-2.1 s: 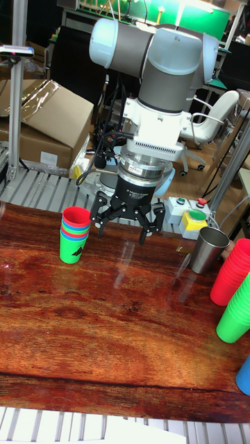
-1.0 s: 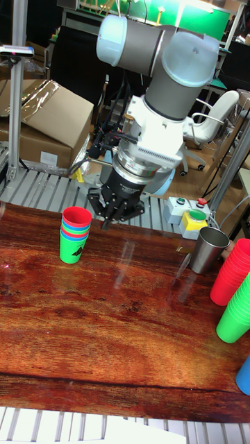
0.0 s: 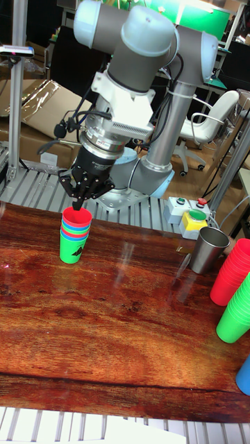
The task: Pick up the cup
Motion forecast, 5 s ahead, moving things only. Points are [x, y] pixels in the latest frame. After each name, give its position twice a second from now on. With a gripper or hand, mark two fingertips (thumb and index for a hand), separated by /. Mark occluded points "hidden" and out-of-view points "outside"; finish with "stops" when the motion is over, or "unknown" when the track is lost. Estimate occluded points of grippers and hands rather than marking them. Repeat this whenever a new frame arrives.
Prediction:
red plastic cup: [75, 228] [75, 228] [80, 230] [86, 236] [95, 264] [100, 281] stops
stack of multicolored cups: [73, 238] [73, 238] [77, 240] [82, 247] [92, 275] [98, 293] stops
black two-finger gripper: [75, 209]/[79, 210] [70, 211]/[74, 212] [73, 215]/[77, 216] [76, 219]/[80, 220] [79, 222]/[82, 222] [84, 231]/[91, 231] [94, 251]/[109, 250] [95, 262]/[110, 259] [94, 270]/[108, 266] [93, 278]/[106, 273] [91, 280]/[103, 275]
human hand: [225, 255]/[221, 251] [196, 210]/[190, 206] [143, 223]/[138, 219] [105, 237]/[99, 231] [123, 249]/[112, 244] [155, 249]/[142, 244] [205, 229]/[200, 223] outside outside outside outside

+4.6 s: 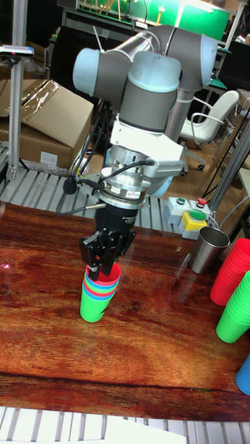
red plastic cup: [100, 281] [100, 281] [101, 281] [103, 281] [104, 281] [107, 278] [111, 274] [114, 269] [120, 262] [125, 255] [128, 249]
stack of multicolored cups: [98, 293] [98, 293] [98, 293] [99, 292] [100, 292] [102, 290] [104, 288] [105, 285] [107, 283] [109, 280] [108, 280]
black two-finger gripper: [93, 280]/[105, 275] [91, 280]/[103, 275] [91, 280]/[101, 276] [94, 281]/[102, 277] [96, 282]/[103, 279] [100, 279]/[105, 276] [105, 273]/[109, 271] [110, 268]/[113, 266] [115, 261]/[119, 259] [120, 253]/[124, 251] [123, 248]/[127, 246]

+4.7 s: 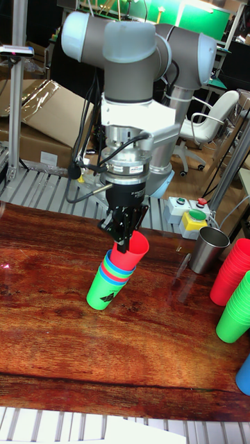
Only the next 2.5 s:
red plastic cup: [127, 253] [129, 247] [131, 240] [133, 234] [153, 233] [170, 233]
stack of multicolored cups: [110, 279] [108, 280] [105, 281] stops
black two-finger gripper: [121, 252]/[125, 250] [125, 246]/[128, 243] [128, 239]/[132, 237] [131, 234]/[134, 231] [149, 232]/[153, 230] [164, 231]/[167, 229]

